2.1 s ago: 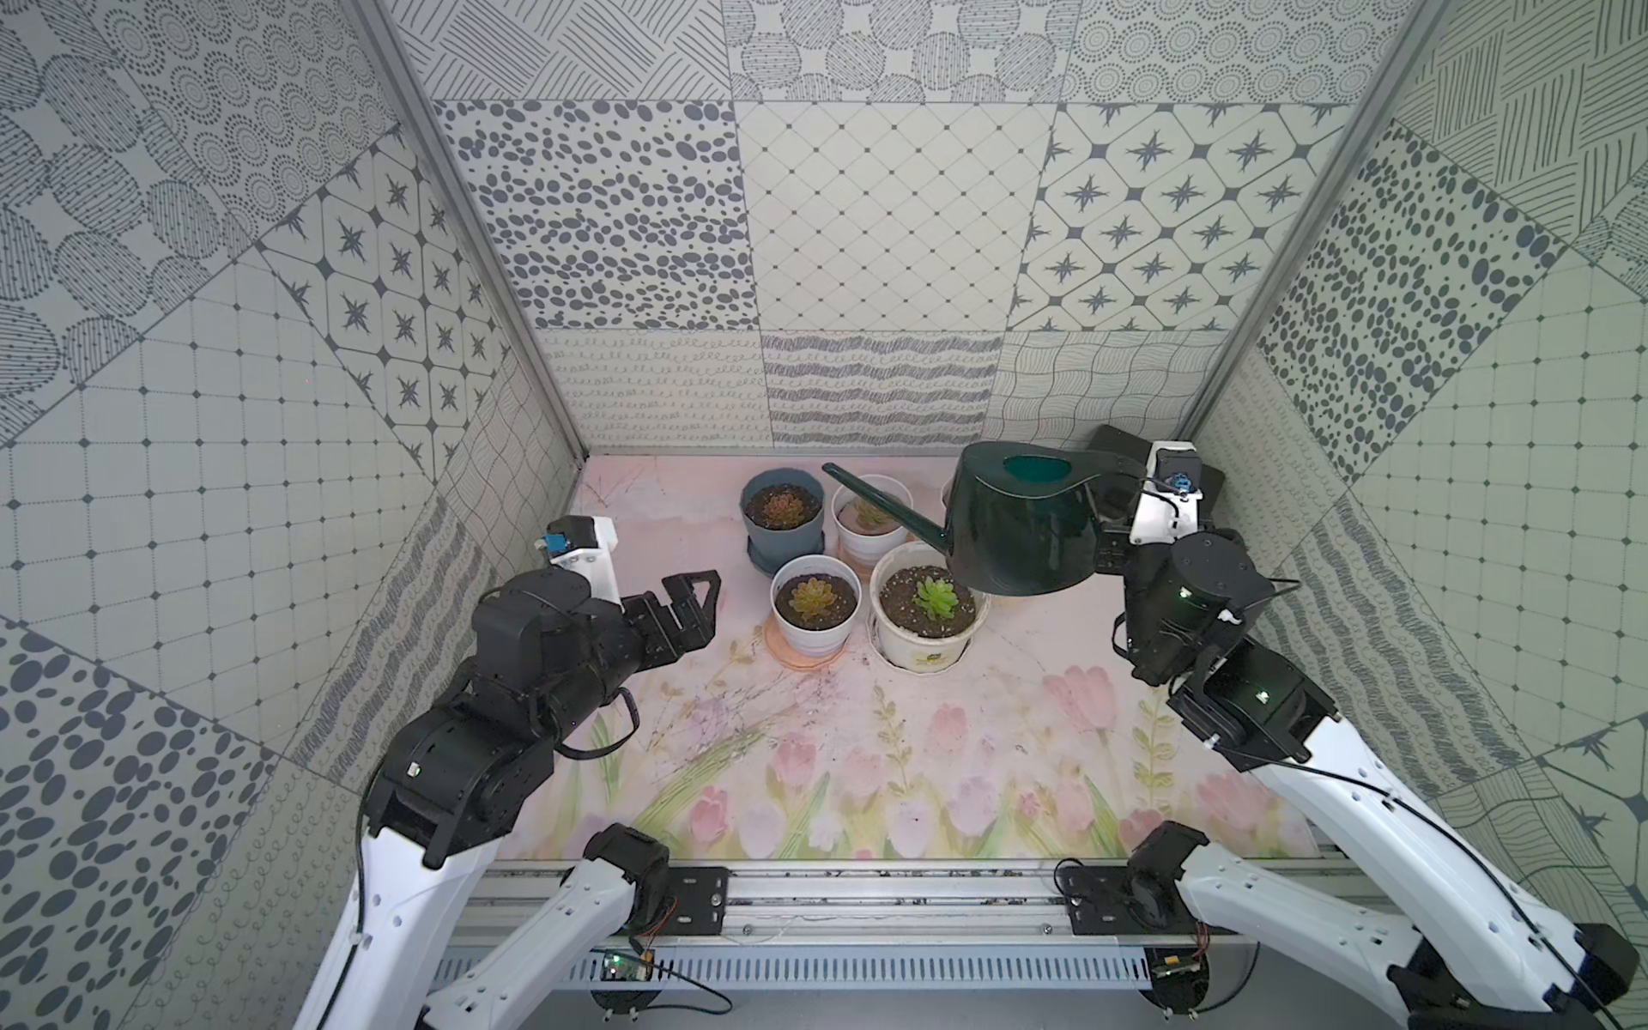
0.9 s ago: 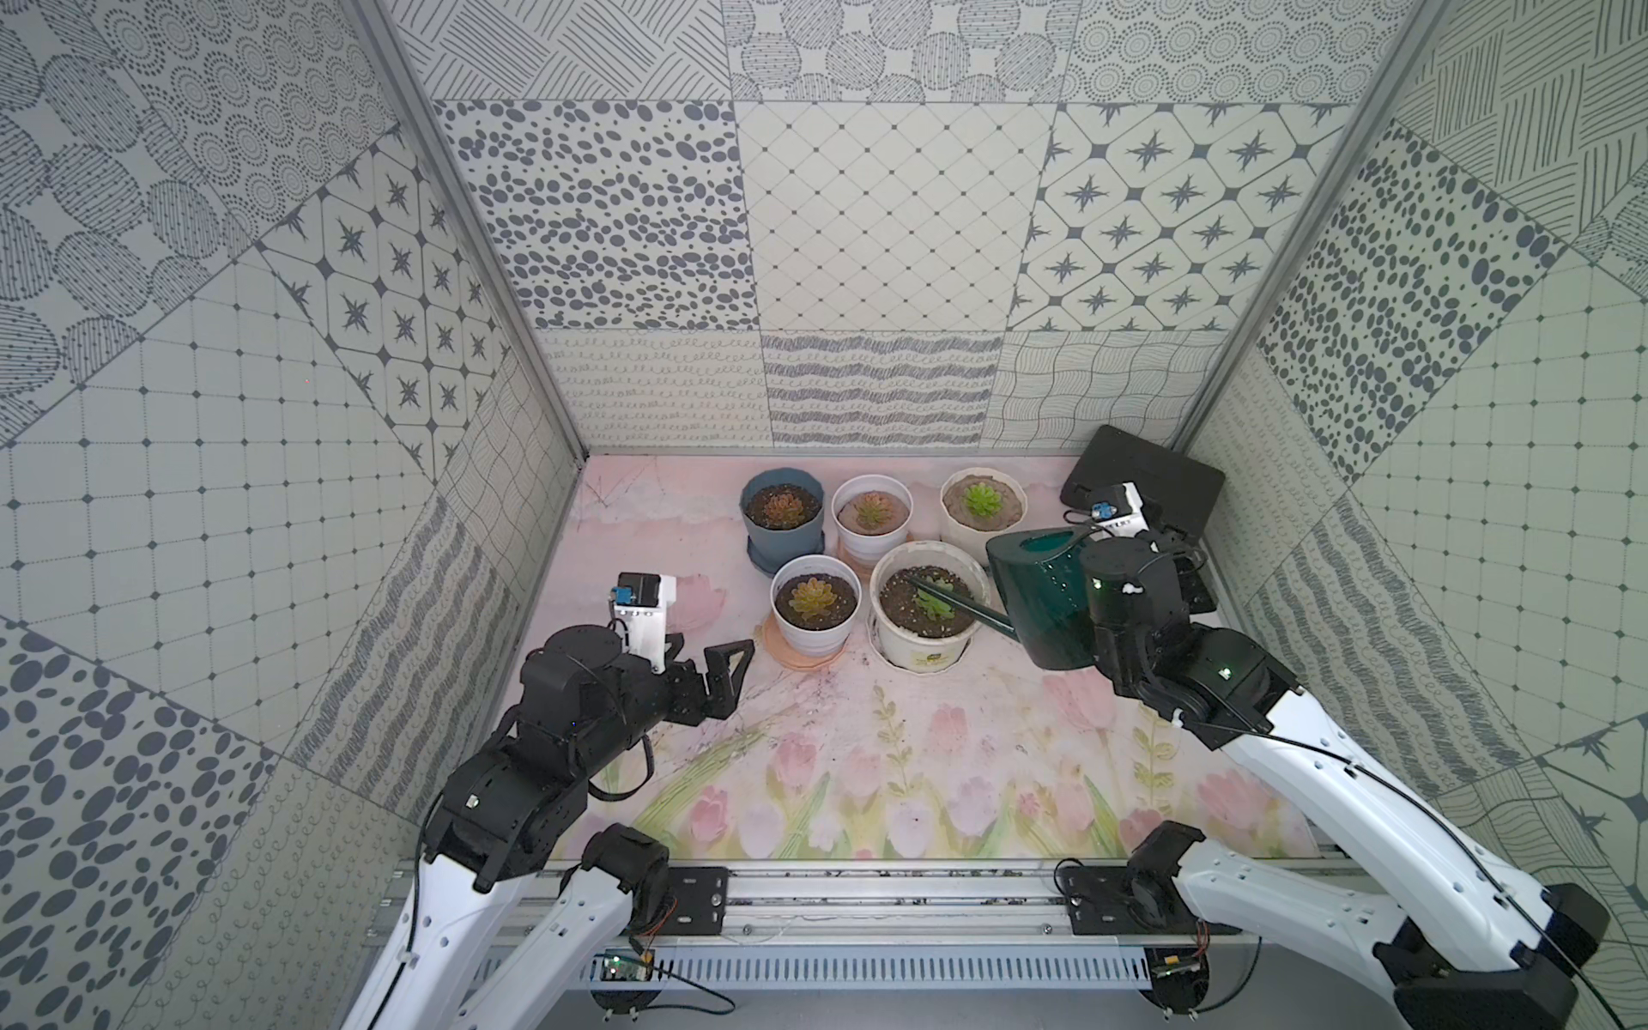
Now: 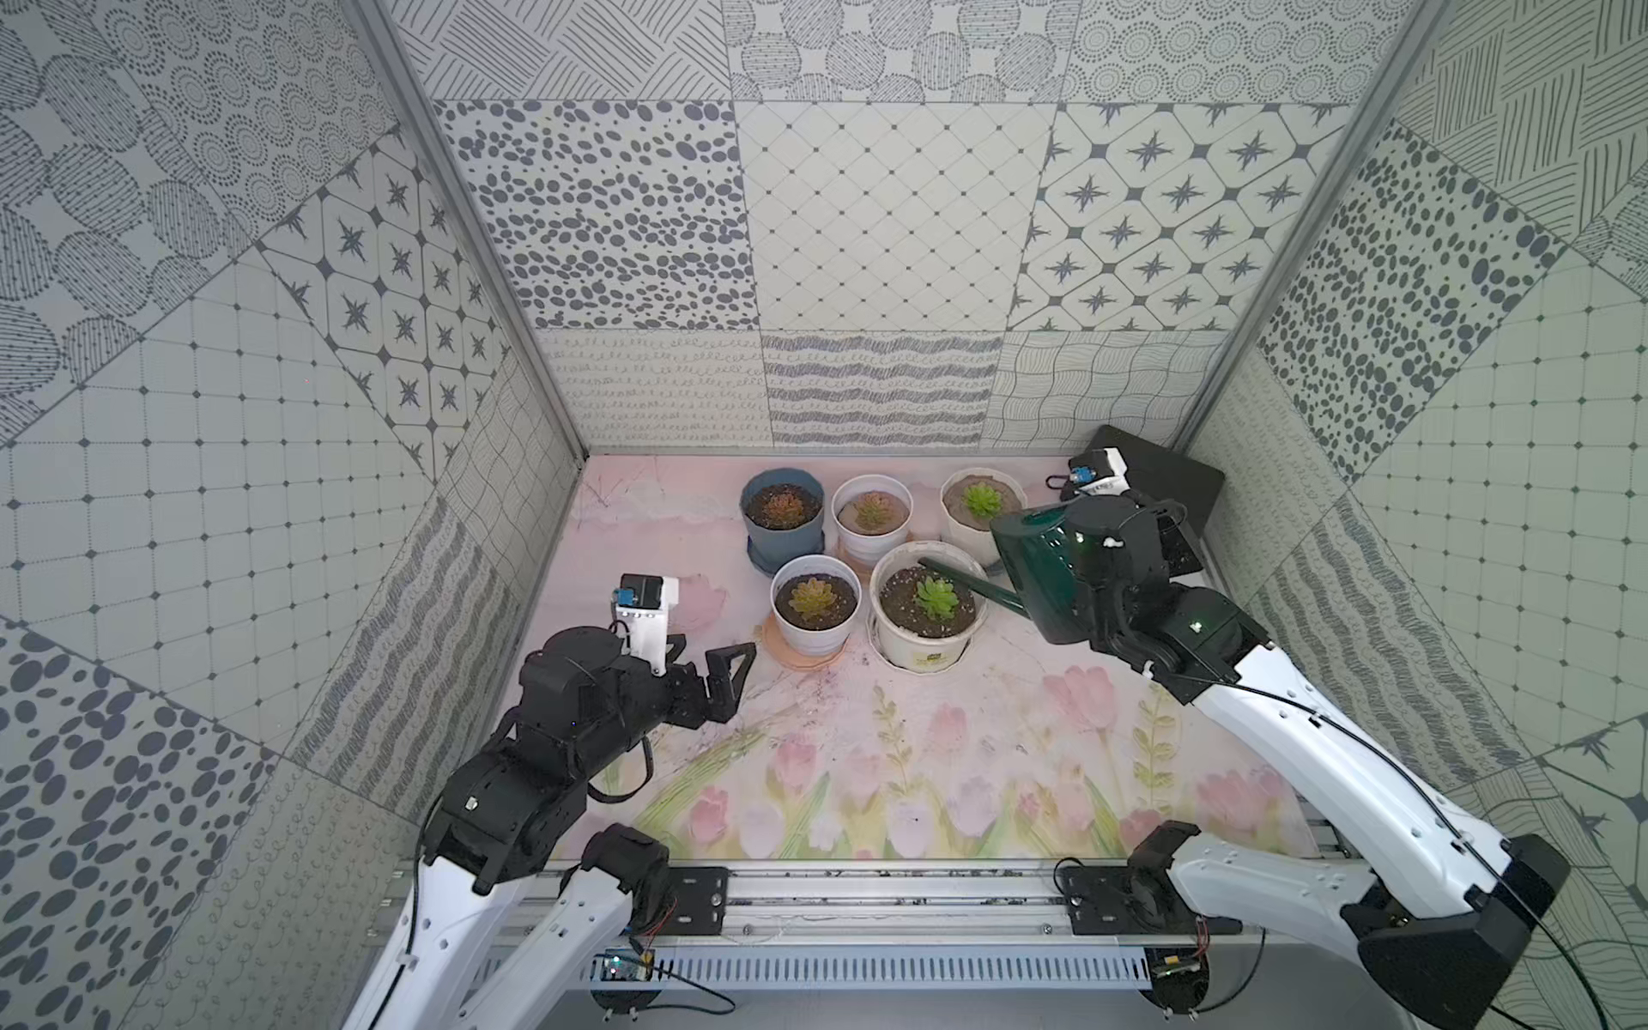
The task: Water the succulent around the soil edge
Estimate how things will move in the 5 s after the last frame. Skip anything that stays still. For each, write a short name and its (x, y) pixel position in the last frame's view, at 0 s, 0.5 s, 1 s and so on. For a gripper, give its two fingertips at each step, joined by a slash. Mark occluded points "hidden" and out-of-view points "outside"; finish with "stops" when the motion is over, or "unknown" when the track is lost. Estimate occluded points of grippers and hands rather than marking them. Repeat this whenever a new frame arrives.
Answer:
dark green watering can: (1058, 566) (1076, 569) (1104, 580) (1095, 593) (1072, 594) (1038, 587) (1007, 568) (999, 549) (1007, 533) (1033, 523) (1060, 527)
robot's right gripper: (1167, 508)/(1175, 505) (1188, 506)/(1196, 503) (1227, 515)/(1236, 512) (1210, 519)/(1218, 515) (1176, 518)/(1183, 513) (1125, 506)/(1132, 501) (1087, 487)/(1093, 482) (1084, 463)/(1090, 458) (1090, 453)/(1096, 448) (1115, 448)/(1122, 443) (1156, 448)/(1162, 443)

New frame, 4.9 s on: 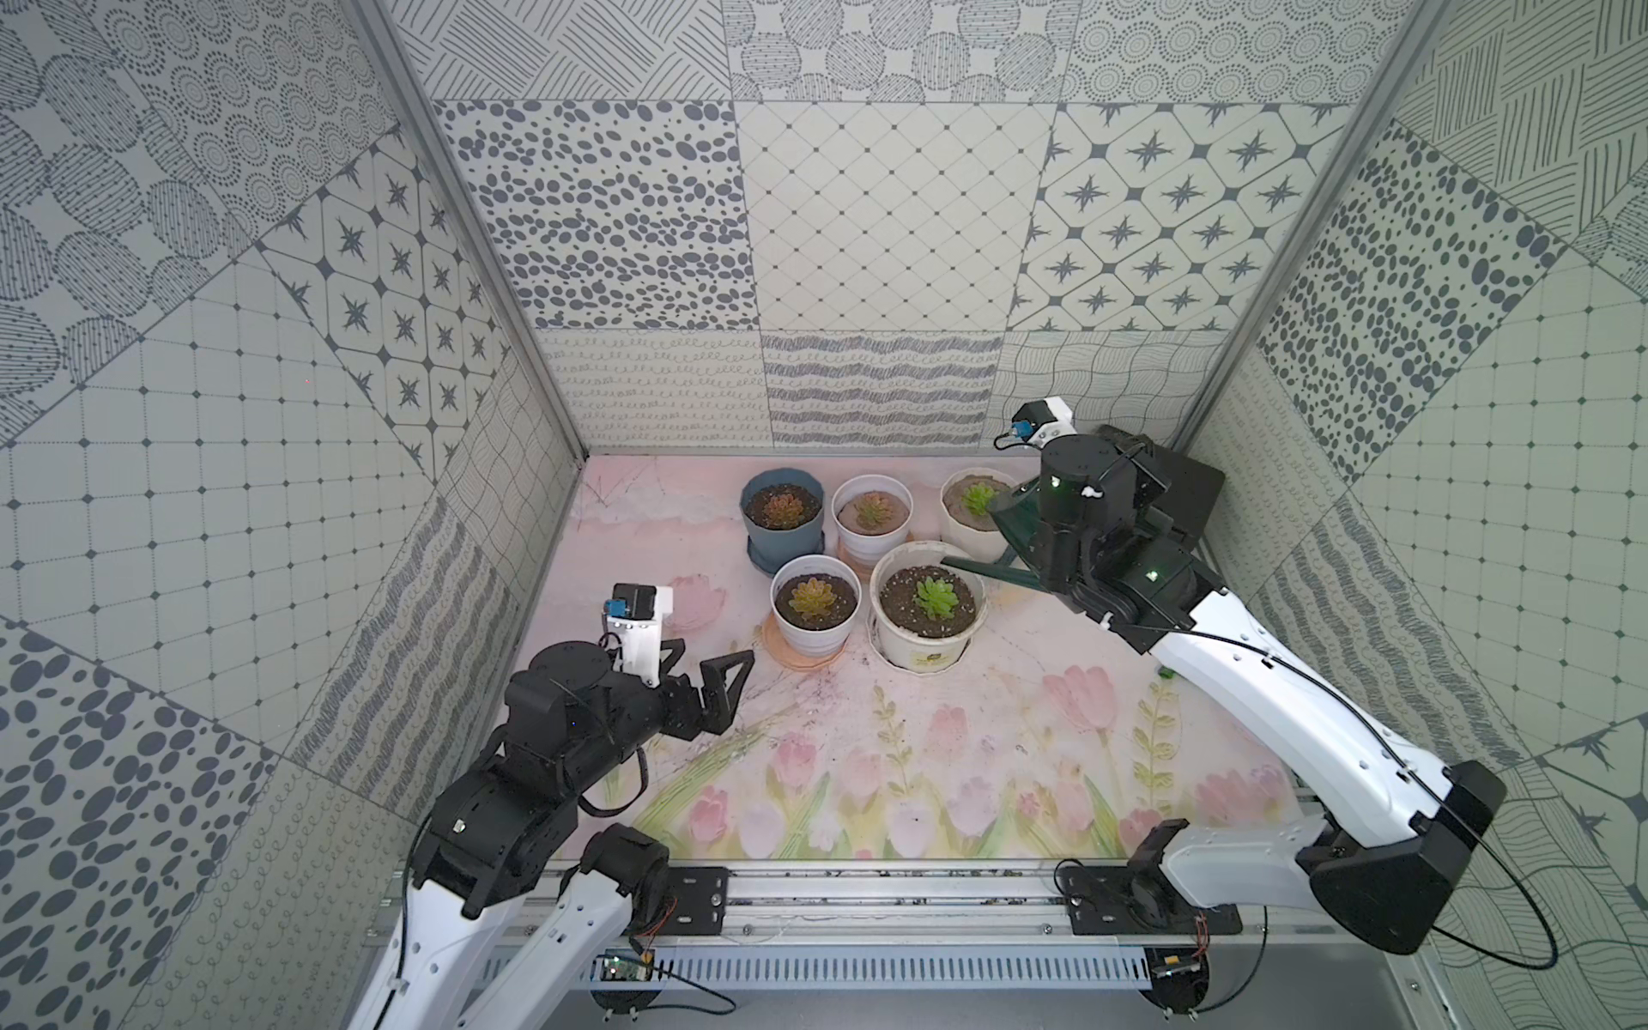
dark green watering can: (1056, 523) (1076, 543) (1085, 562) (1058, 573) (1007, 567) (1013, 572) (1046, 601) (1071, 598) (1107, 547) (1137, 495) (1121, 497)
robot's right gripper: (1145, 446)/(1151, 441) (1173, 467)/(1179, 462) (1197, 481)/(1203, 476) (1148, 490)/(1154, 485) (1079, 476)/(1084, 471) (1094, 476)/(1101, 471) (1164, 557)/(1173, 556) (1204, 613)/(1214, 616) (1189, 580)/(1196, 584) (1259, 500)/(1268, 503) (1249, 468)/(1258, 468)

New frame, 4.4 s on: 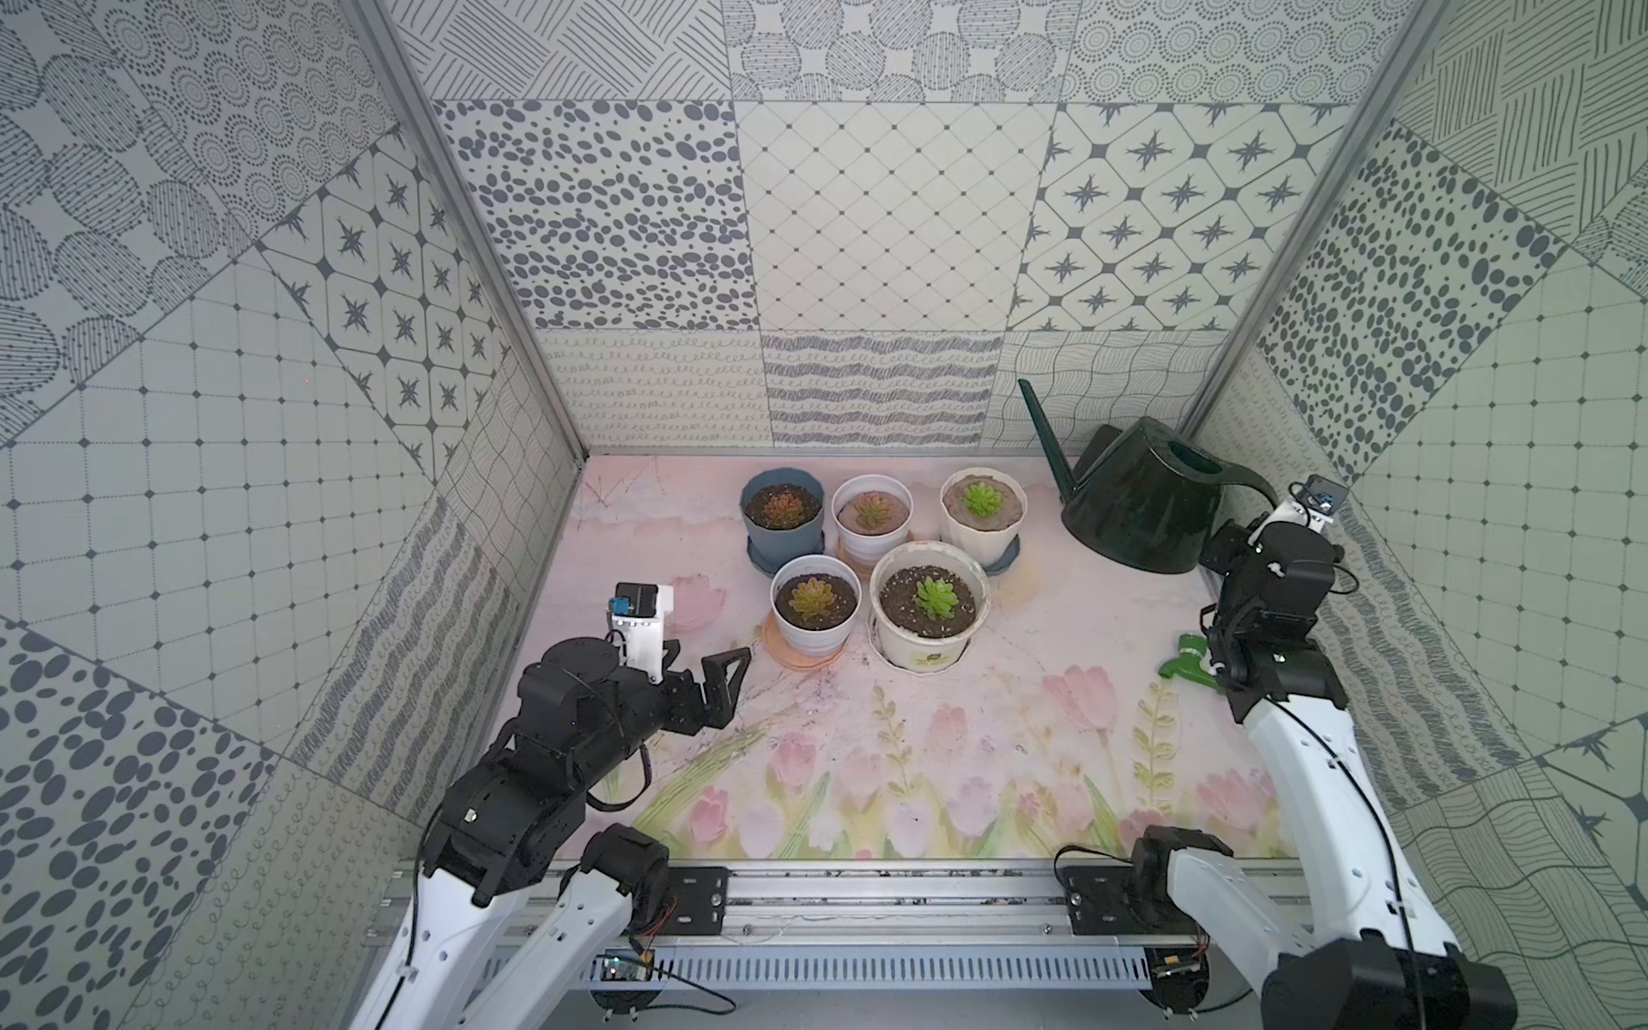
dark green watering can: (1141, 494) (1124, 496) (1107, 498) (1093, 495) (1082, 482) (1093, 479) (1104, 486) (1118, 502) (1133, 518) (1105, 513) (1077, 509)
robot's right gripper: (1263, 515)/(1271, 519) (1254, 471)/(1263, 471) (1211, 457)/(1220, 456) (1193, 446)/(1201, 444) (1186, 428)/(1193, 426) (1198, 426)/(1205, 424) (1208, 433)/(1216, 431) (1230, 455)/(1238, 454) (1251, 477)/(1259, 475) (1222, 487)/(1230, 486) (1183, 470)/(1191, 468)

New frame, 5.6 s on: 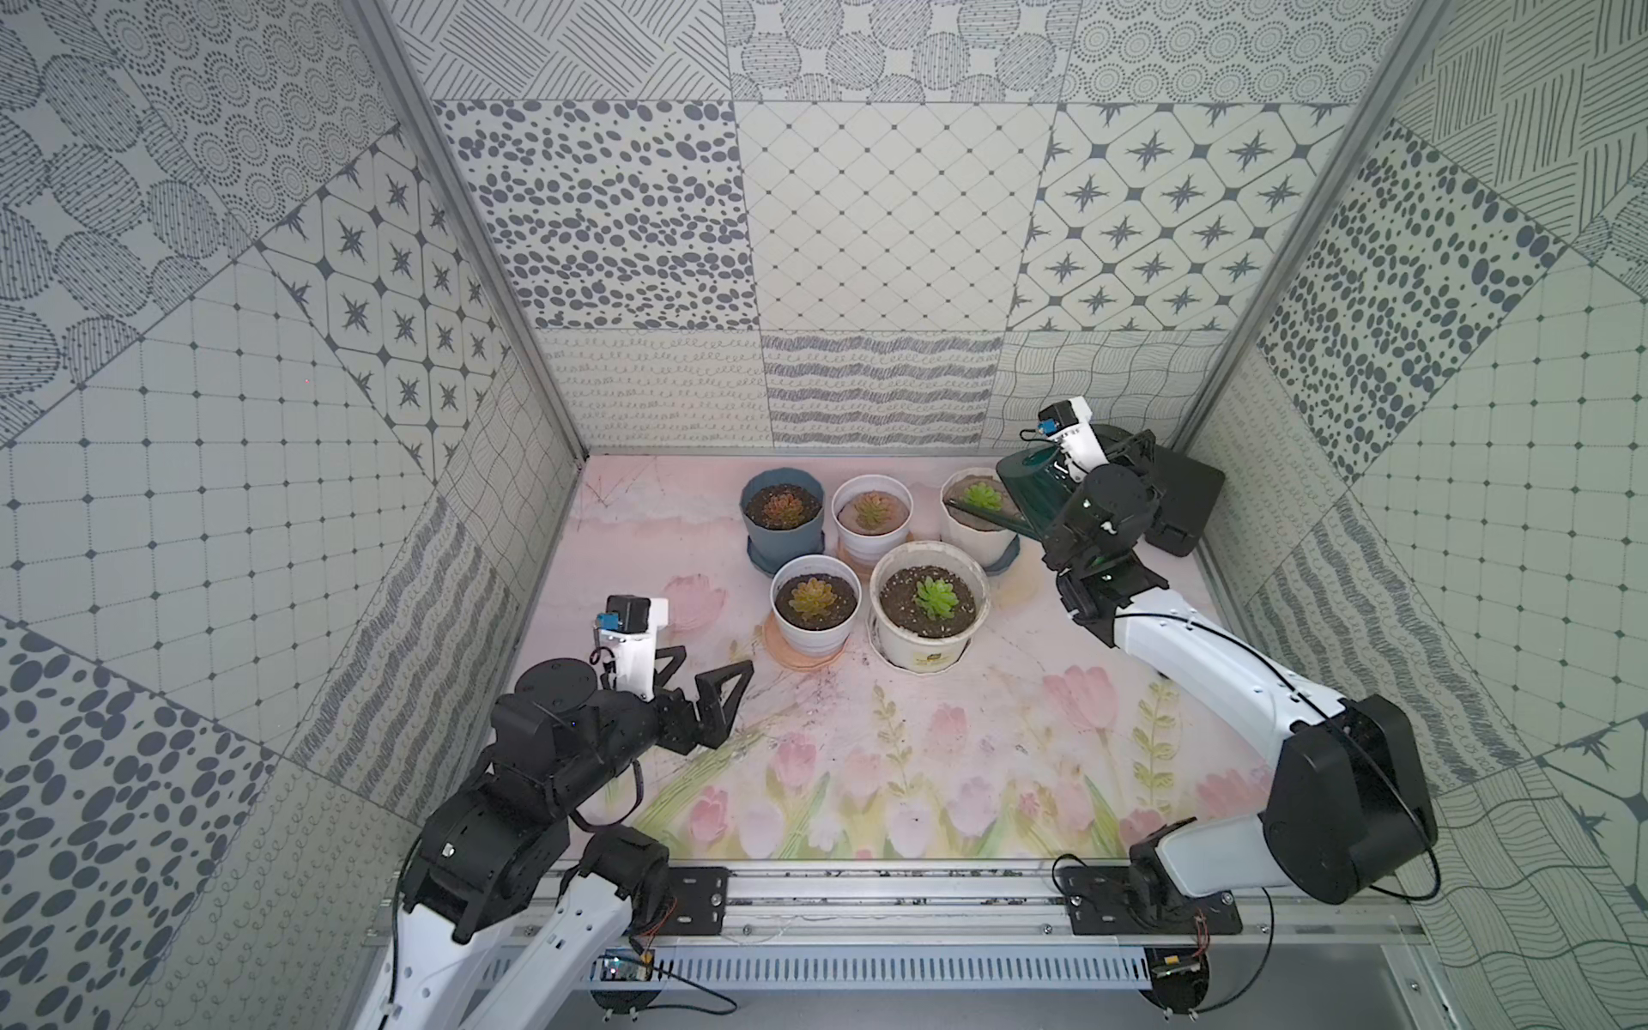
dark green watering can: (1053, 494) (1053, 484) (1063, 461) (1073, 465) (1086, 471) (1103, 486) (1112, 504) (1107, 514) (1094, 521) (1079, 517) (1075, 494)
robot's left gripper: (686, 650)/(750, 665) (686, 650)/(750, 665) (686, 650)/(750, 665) (694, 650)/(756, 668) (707, 648)/(762, 675) (669, 628)/(735, 640) (705, 560)/(770, 566) (774, 525)/(832, 534) (851, 556)/(892, 601) (842, 553)/(886, 600) (832, 550)/(880, 593)
robot's right gripper: (1146, 436)/(1153, 434) (1148, 426)/(1154, 423) (1163, 407)/(1170, 405) (1154, 407)/(1160, 404) (1179, 416)/(1186, 413) (1203, 431)/(1210, 428) (1222, 447)/(1229, 444) (1227, 461)/(1234, 458) (1208, 467)/(1216, 464) (1197, 462)/(1205, 460) (1173, 440)/(1181, 437)

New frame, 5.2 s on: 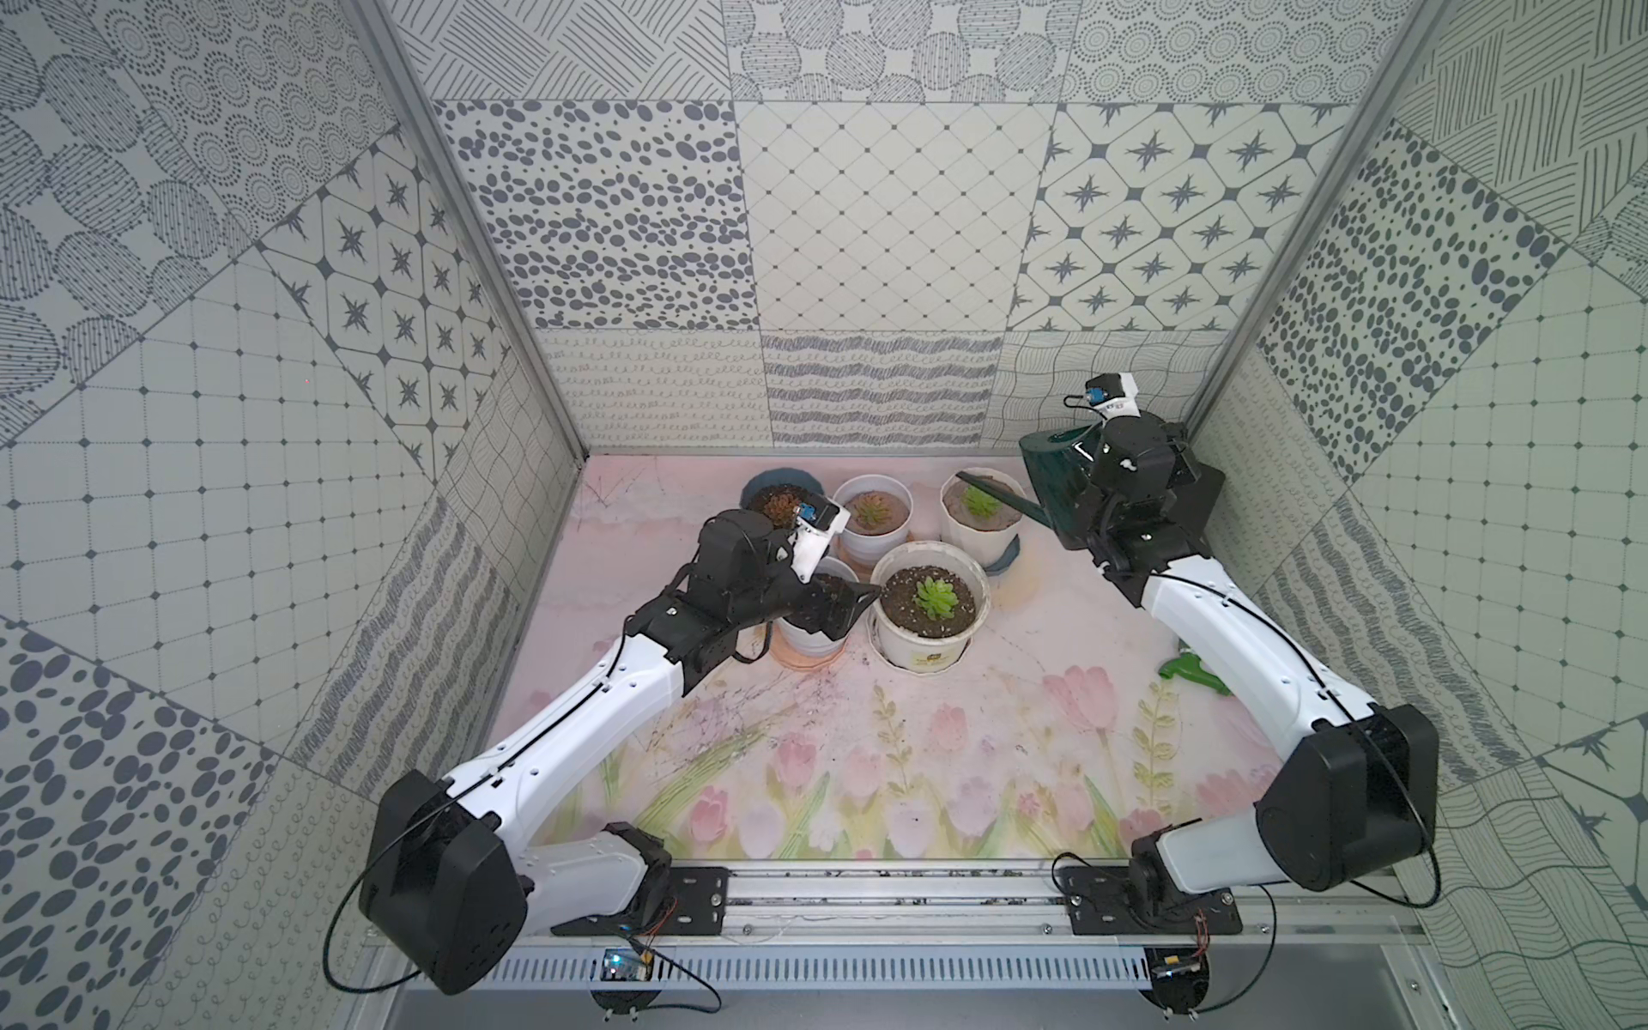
dark green watering can: (1074, 484) (1143, 505) (1115, 541) (1064, 518) (1012, 494) (992, 490) (972, 485) (954, 476) (945, 451) (942, 442) (944, 436)
robot's left gripper: (830, 550)/(879, 591) (813, 539)/(868, 570) (781, 539)/(846, 551) (815, 561)/(883, 576) (764, 559)/(837, 572) (737, 579)/(810, 596) (729, 592)/(801, 611) stops
robot's right gripper: (1181, 430)/(1188, 428) (1282, 513)/(1293, 516) (1251, 547)/(1260, 551) (1201, 526)/(1211, 528) (1119, 437)/(1127, 435) (1078, 398)/(1084, 394) (1050, 398)/(1056, 393) (1010, 388)/(1014, 383) (1005, 358)/(1009, 353) stops

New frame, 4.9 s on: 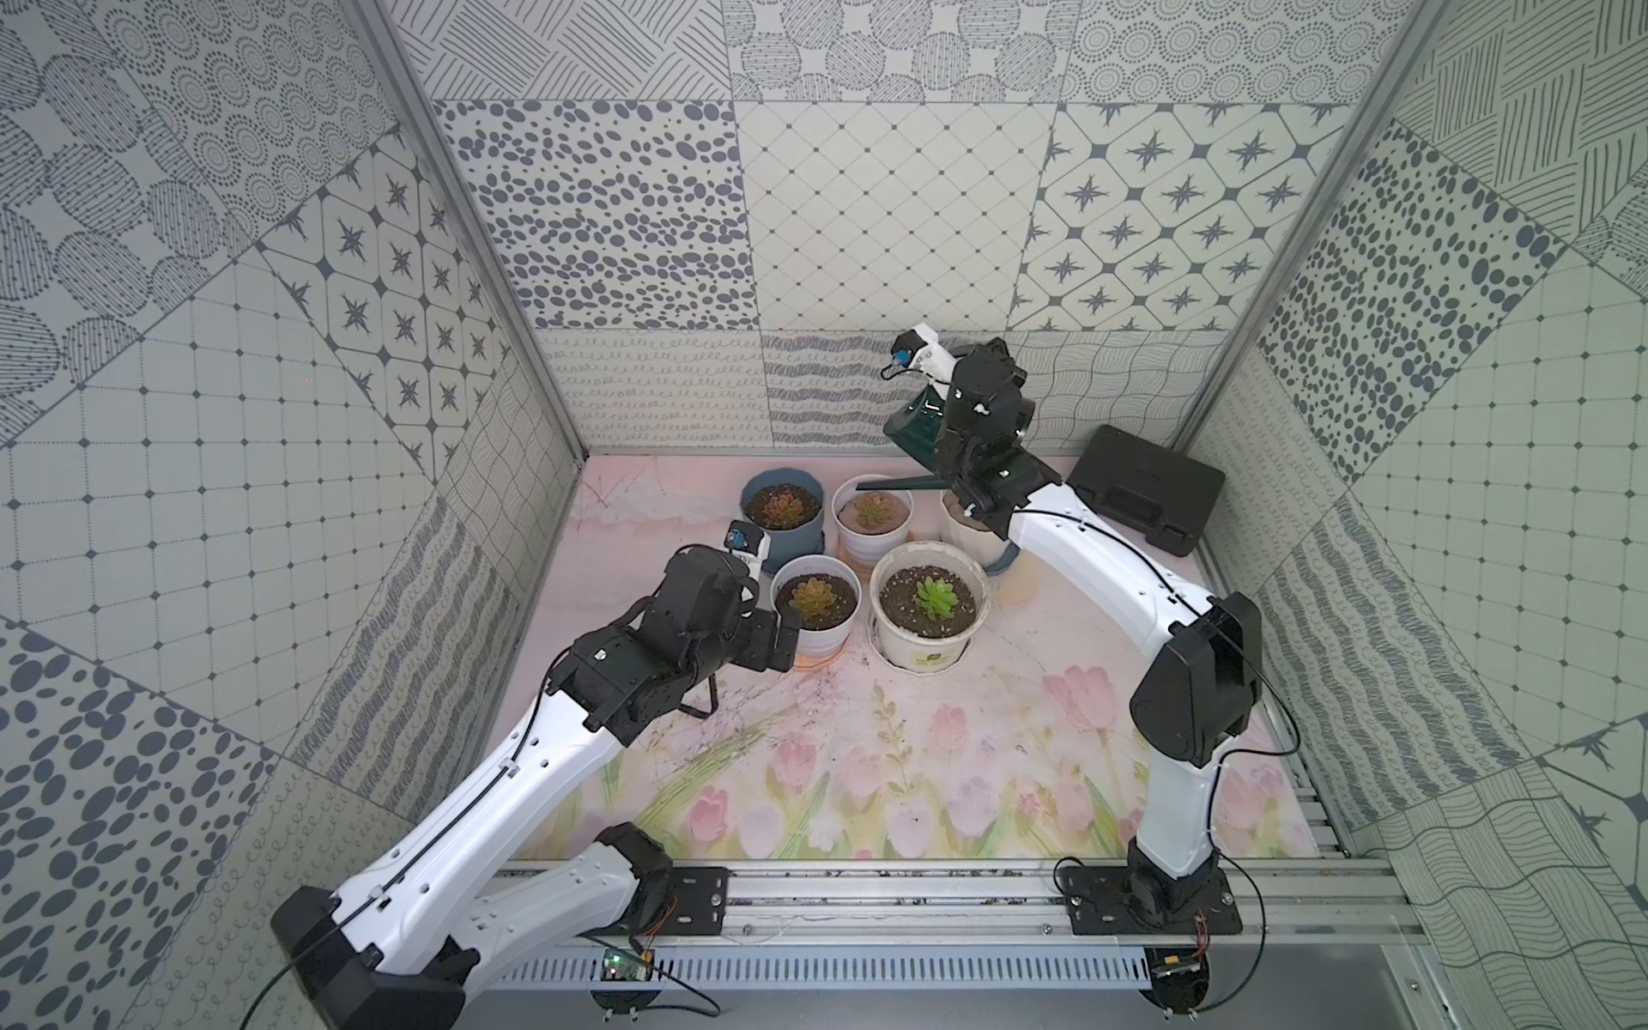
dark green watering can: (940, 435) (960, 437) (978, 444) (989, 448) (989, 456) (970, 467) (953, 462) (936, 451) (924, 438) (932, 427) (941, 417)
robot's right gripper: (1000, 344)/(1004, 339) (1023, 344)/(1027, 339) (1038, 356)/(1042, 351) (1056, 357)/(1061, 351) (1045, 360)/(1049, 355) (1018, 370)/(1022, 364) (1001, 365)/(1004, 359) (970, 355)/(972, 349) (953, 342)/(955, 337) (961, 328)/(963, 322) (982, 323)/(984, 318)

